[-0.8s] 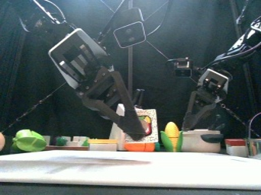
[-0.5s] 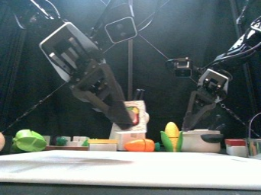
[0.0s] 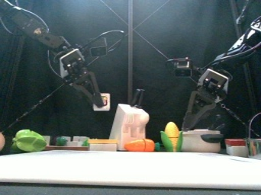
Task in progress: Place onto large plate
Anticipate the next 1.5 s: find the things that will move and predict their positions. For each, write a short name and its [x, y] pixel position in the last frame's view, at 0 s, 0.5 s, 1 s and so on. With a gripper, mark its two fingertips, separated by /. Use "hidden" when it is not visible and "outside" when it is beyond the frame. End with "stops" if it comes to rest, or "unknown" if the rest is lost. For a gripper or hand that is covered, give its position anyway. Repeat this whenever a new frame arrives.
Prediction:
toy sushi roll piece: [102, 102] [91, 118] [83, 126] [76, 134]
left gripper: [102, 107]/[102, 105] [92, 123]/[89, 122] [85, 126]/[80, 126] [78, 129]/[71, 129]

